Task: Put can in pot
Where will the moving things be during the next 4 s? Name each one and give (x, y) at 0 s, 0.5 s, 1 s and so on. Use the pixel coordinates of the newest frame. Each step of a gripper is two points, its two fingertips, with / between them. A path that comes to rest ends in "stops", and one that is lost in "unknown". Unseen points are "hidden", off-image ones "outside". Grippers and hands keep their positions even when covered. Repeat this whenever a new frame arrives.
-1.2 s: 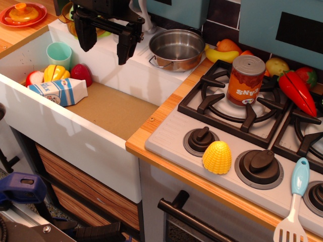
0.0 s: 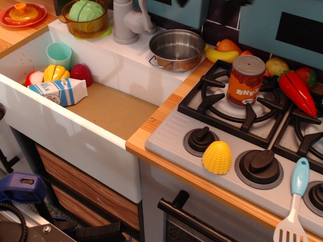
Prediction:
orange beans can: (246, 81) (246, 81) (246, 81) (246, 81) (243, 80) (240, 80) (217, 64) (174, 23) (177, 7)
black robot gripper: (182, 7)/(225, 19) (205, 28)/(247, 42) (225, 43)/(264, 60) (234, 52)/(271, 70) (230, 58)/(264, 77) (223, 68)/(256, 86) (201, 56)/(232, 72) (162, 18)/(188, 32) (165, 7)/(186, 22)

